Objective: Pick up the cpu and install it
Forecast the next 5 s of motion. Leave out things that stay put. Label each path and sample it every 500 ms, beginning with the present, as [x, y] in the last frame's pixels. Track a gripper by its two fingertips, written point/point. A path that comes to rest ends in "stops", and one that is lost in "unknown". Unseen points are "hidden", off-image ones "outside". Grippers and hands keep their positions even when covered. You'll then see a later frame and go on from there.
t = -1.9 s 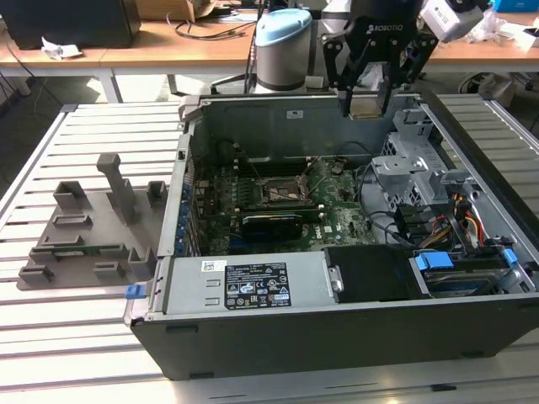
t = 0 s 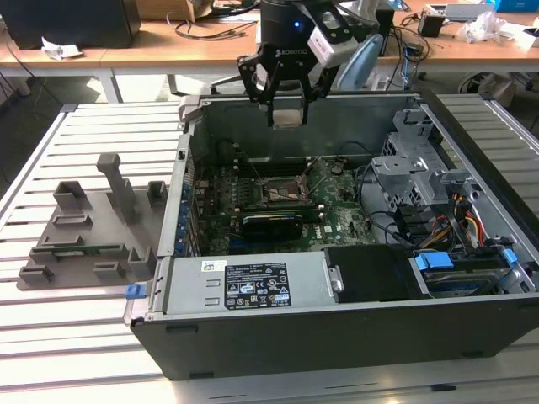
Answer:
square silver CPU chip: [287, 119] [285, 122] [288, 127] [293, 133] [293, 135] [293, 136] [294, 138] stops
gripper: [303, 126]/[274, 129] [295, 127]/[268, 130] [305, 132]/[278, 135] [306, 139]/[280, 141] [306, 144]/[280, 146] stops

